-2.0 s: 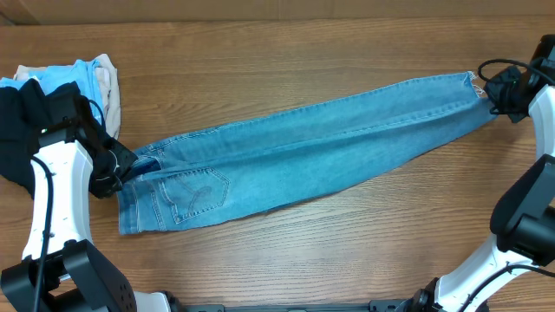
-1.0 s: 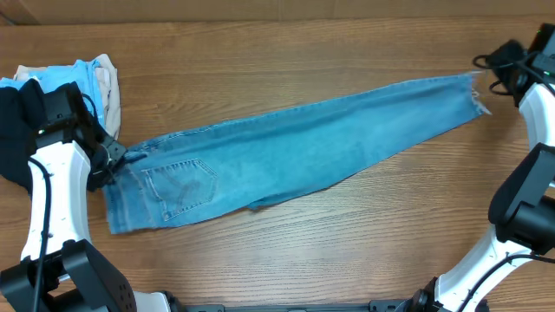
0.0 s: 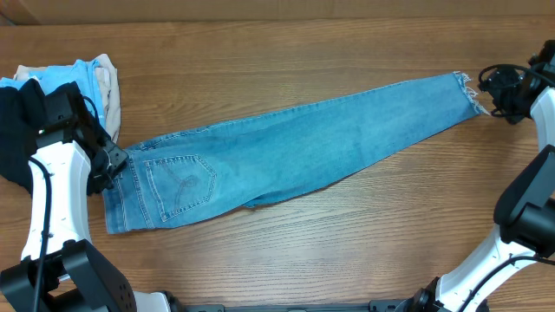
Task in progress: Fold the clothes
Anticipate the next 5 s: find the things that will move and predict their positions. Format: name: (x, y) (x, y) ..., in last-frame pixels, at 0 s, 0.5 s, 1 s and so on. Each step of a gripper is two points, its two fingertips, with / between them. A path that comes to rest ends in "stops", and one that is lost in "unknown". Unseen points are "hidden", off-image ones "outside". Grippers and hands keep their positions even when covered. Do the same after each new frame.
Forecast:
blue jeans: (282, 154) (282, 154) (282, 154) (290, 159) (336, 169) (335, 169) (335, 168) (337, 168) (338, 167) stops
robot's left gripper: (107, 182)/(116, 172) (121, 187)/(132, 177) (124, 187)/(136, 177) (123, 188)/(136, 177) (122, 185)/(140, 170) (147, 164)/(165, 154) (168, 154)/(187, 144) (167, 155)/(185, 144) (167, 157)/(186, 145) stops
robot's right gripper: (483, 85)/(502, 106) (478, 95)/(501, 113) (464, 103)/(481, 114) (484, 130)/(484, 130) (544, 168)/(544, 168) (538, 170)/(538, 170) (538, 164)/(546, 177) (549, 149)/outside (544, 166)/(553, 180) (537, 173)/(545, 185) (548, 176)/(548, 176)

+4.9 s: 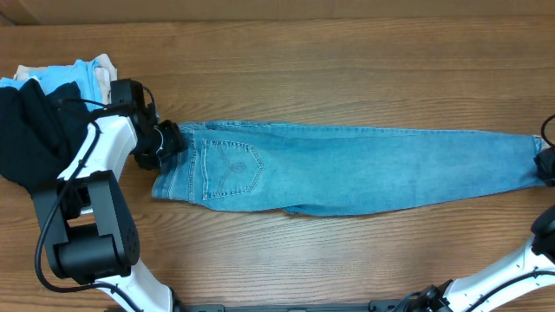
blue jeans: (338, 167) (359, 170) (359, 170) (359, 170) (358, 170) (348, 165) (324, 157) (312, 155) (312, 155) (315, 155) (319, 154)
robot's left gripper: (167, 159)/(186, 147) (168, 162)/(187, 150) (167, 163)/(189, 149) (162, 111)/(183, 102) (243, 137)/(261, 138) (226, 125)/(245, 121) (199, 125)/(220, 115) (188, 99)/(212, 85) (188, 112)/(212, 97) (188, 111)/(211, 98) (167, 121)/(191, 110)
robot's right gripper: (542, 175)/(542, 175) outside outside outside outside outside outside (520, 141)/(532, 158) (509, 150)/(522, 166) (503, 152)/(503, 153) (549, 128)/(549, 128)

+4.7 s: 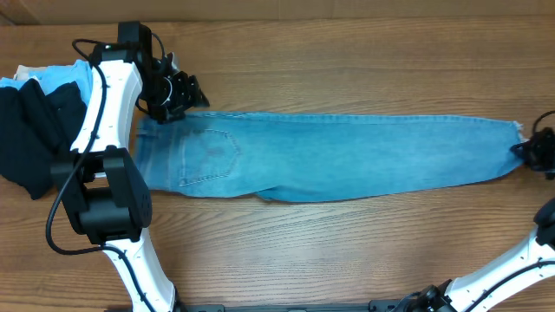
blue jeans: (317, 155) (320, 153) (301, 153) (291, 155) (287, 155) (285, 155) (284, 155) (284, 155) (284, 155) (284, 156) (264, 162)
robot's left gripper: (184, 117)/(207, 104) (161, 122)/(187, 111) (159, 123)/(186, 111) (159, 123)/(186, 111) (159, 123)/(186, 111) (159, 123)/(186, 111) (159, 123)/(186, 111) (149, 130)/(187, 117) (158, 149)/(194, 139) (175, 155)/(190, 150) (167, 165)/(169, 165)
robot's right gripper: (518, 149)/(518, 149) (507, 106)/(507, 106) (361, 106)/(361, 106) (319, 130)/(320, 130) (306, 146)/(306, 146) (295, 143)/(296, 143) (272, 151)/(288, 150) (323, 110)/(343, 113) (341, 110)/(361, 113) (341, 111)/(361, 114) (347, 108)/(367, 112)

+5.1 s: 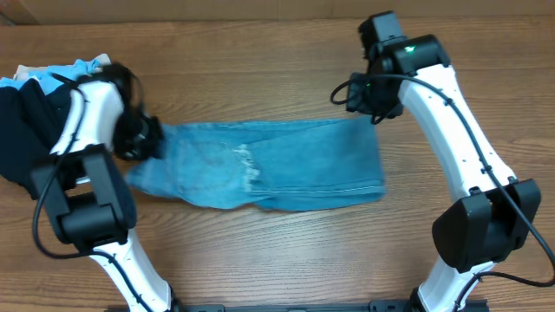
blue jeans: (259, 164) (189, 143) (232, 137) (248, 140) (250, 146) (254, 148) (257, 151) (258, 153) stops
robot's left gripper: (152, 156)/(154, 156) (107, 104)/(109, 103) (198, 87)/(200, 87) (218, 93)/(221, 93) (222, 101)/(225, 101) (241, 109)/(244, 109) (261, 109)/(283, 104) (217, 108)/(239, 102) (203, 150)/(221, 148) (202, 186)/(220, 184) (203, 202)/(220, 200)
robot's right gripper: (355, 105)/(375, 109) (392, 95)/(413, 101) (374, 107)/(394, 112) (338, 138)/(357, 140) (324, 154)/(342, 155) (314, 164)/(331, 164) (314, 165)/(332, 165) (340, 155)/(359, 157) (310, 153)/(324, 152) (286, 174)/(297, 171) (297, 166)/(311, 169)

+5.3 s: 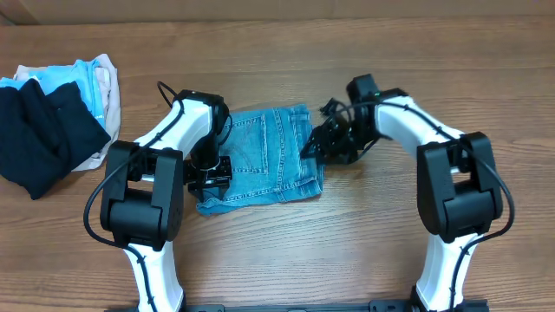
blue jeans: (258, 157) (258, 157) (256, 160) (250, 173) (257, 174) (258, 174) (258, 174) (263, 179) (225, 160) (129, 119) (75, 104)
robot's left gripper: (203, 201)/(220, 199) (195, 102)/(227, 99) (203, 123)/(230, 122) (190, 169)/(212, 167) (191, 189)/(210, 187) (199, 121)/(238, 118) (229, 133)/(258, 132) (253, 143)/(253, 143) (202, 117)/(203, 117) (96, 73)/(98, 73) (40, 67)/(42, 66)
robot's right gripper: (304, 156)/(319, 161) (330, 116)/(352, 120) (291, 176)/(315, 173) (304, 195)/(327, 190) (321, 155)/(346, 151) (323, 156)/(349, 151) (324, 156)/(350, 152) (326, 157)/(351, 153) (357, 113)/(387, 114) (392, 103)/(424, 108) (393, 104)/(425, 109)

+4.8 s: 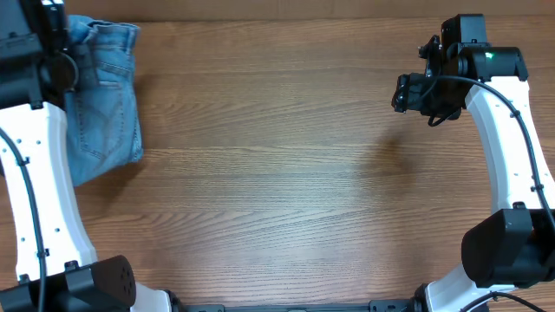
blue jeans: (83, 101) (63, 107) (47, 111) (46, 114) stops
robot's left gripper: (64, 69)/(67, 68) (3, 68)/(6, 67) outside outside outside (79, 26)/(133, 15) (131, 84)/(179, 77) (142, 133)/(195, 131) (130, 192)/(184, 187) (132, 193)/(186, 189) (137, 192)/(189, 188)
robot's right gripper: (393, 104)/(425, 109) (393, 105)/(425, 110) (393, 106)/(425, 111) (393, 107)/(425, 112) (391, 98)/(427, 103) (385, 64)/(426, 69) (405, 74)/(450, 85) (419, 141)/(465, 154) (412, 198)/(457, 213) (426, 198)/(474, 216) (438, 189)/(486, 201)

